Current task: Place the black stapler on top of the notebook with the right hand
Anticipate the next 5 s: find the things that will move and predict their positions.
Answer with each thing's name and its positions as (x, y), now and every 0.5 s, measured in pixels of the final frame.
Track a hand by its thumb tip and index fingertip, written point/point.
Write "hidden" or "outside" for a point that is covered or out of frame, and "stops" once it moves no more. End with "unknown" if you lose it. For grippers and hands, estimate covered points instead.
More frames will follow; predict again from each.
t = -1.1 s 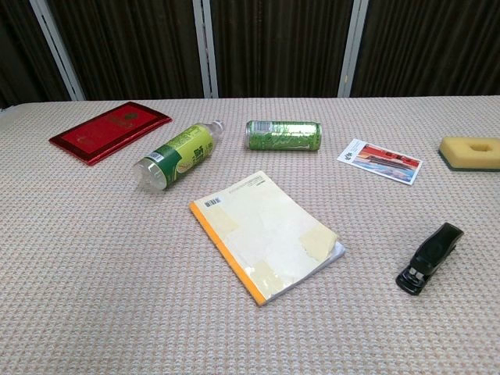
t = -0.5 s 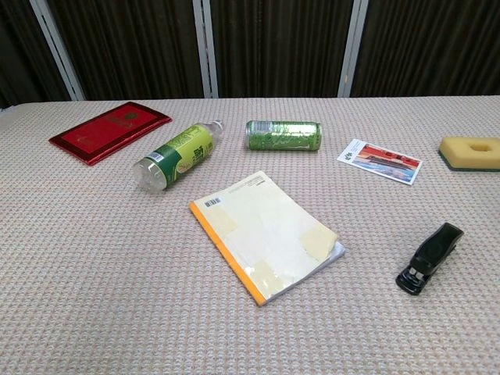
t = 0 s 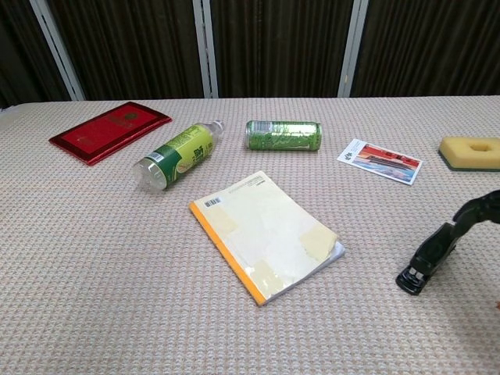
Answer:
black stapler: (430, 258) (430, 258) (432, 259) (434, 259) (445, 261) (441, 232) (373, 209) (306, 225) (270, 230) (260, 230) (266, 230)
right robot hand: (497, 305)/(453, 235) (437, 300)/(399, 246) (430, 284)/(398, 244) (427, 281)/(408, 254) (418, 275)/(415, 253) (405, 247)/(407, 224) (328, 223)/(331, 199) (263, 235)/(267, 213) (229, 240)/(233, 218) (222, 240)/(219, 210) (239, 240)/(216, 174)

